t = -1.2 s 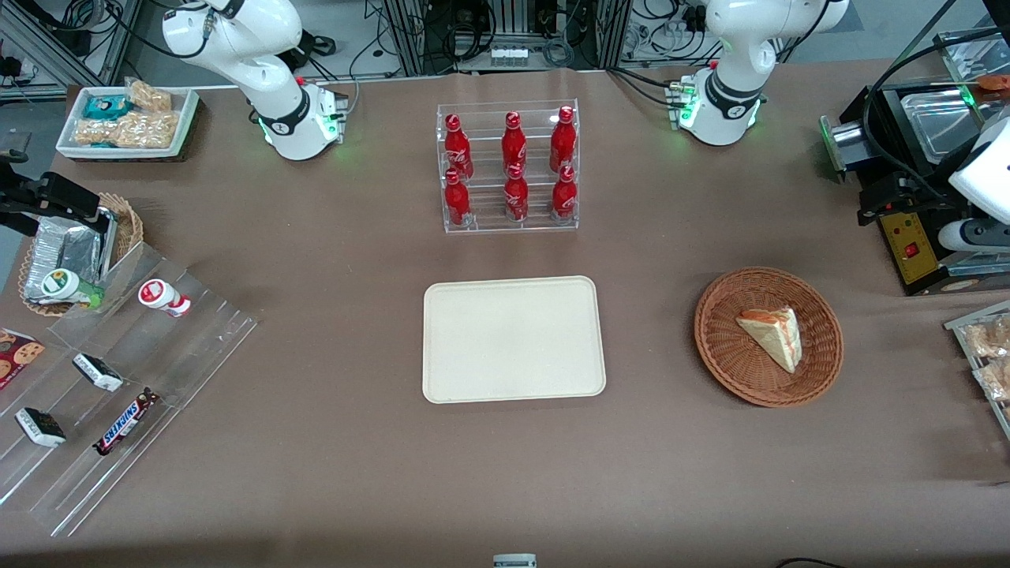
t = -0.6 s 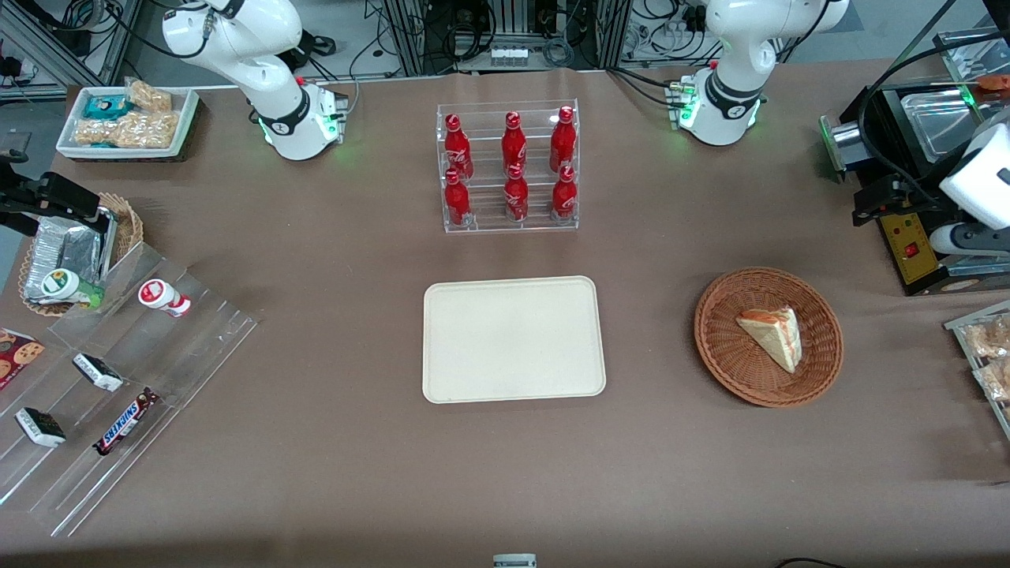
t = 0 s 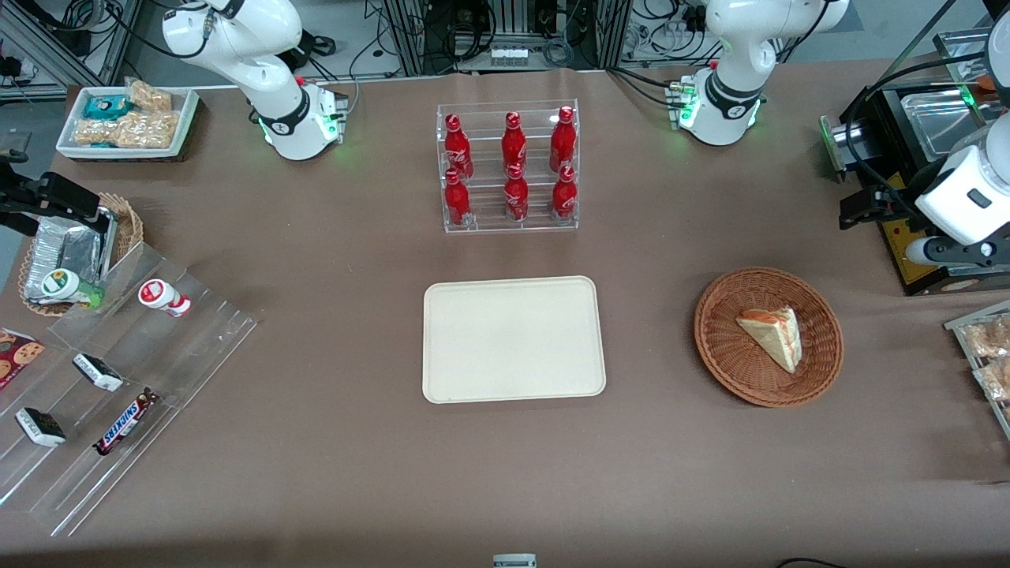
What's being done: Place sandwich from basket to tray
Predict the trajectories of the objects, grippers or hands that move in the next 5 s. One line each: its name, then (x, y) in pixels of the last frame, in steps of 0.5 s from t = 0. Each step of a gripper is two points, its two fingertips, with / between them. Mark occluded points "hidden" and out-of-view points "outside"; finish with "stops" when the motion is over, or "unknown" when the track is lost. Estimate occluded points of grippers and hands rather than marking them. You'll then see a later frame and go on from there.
triangular sandwich: (773, 336) (773, 336) (773, 336) (773, 336) (776, 337) (762, 343) (687, 348) (581, 345) (526, 342) (511, 339) (511, 339)
gripper: (844, 224)/(907, 226) (809, 265)/(865, 266) (774, 298)/(817, 281) (771, 328)/(801, 299) (773, 329)/(788, 313) (787, 328)/(793, 322) (678, 337)/(685, 333) (575, 320)/(583, 318) (521, 322)/(527, 322) (511, 321)/(521, 320) (503, 336)/(545, 327)

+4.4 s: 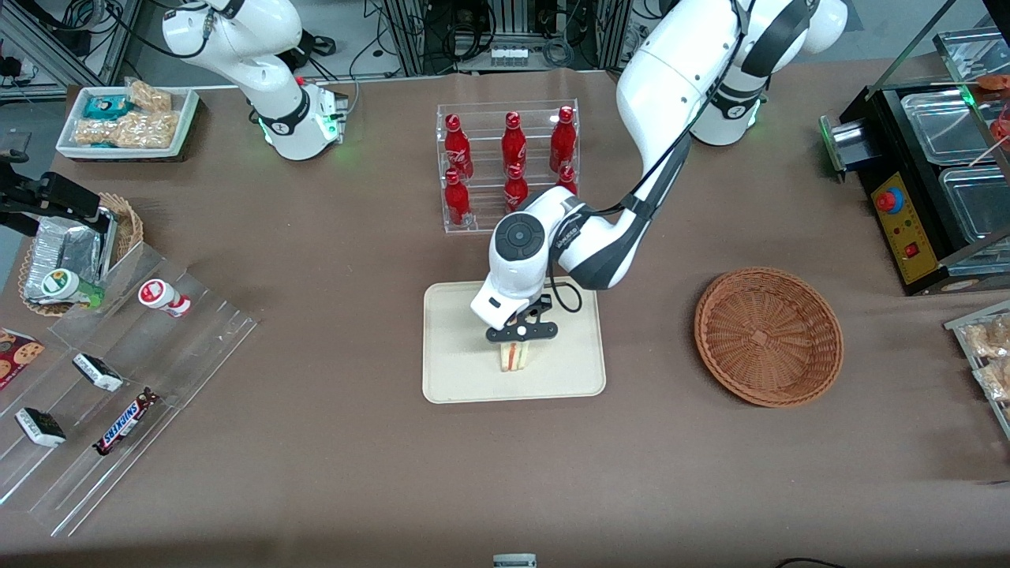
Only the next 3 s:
gripper: (512, 320)/(520, 319) (497, 332)/(534, 325) (607, 344)/(656, 327) (752, 307)/(809, 302) (826, 252)/(887, 253) (855, 234)/(919, 233) (854, 234)/(918, 233)

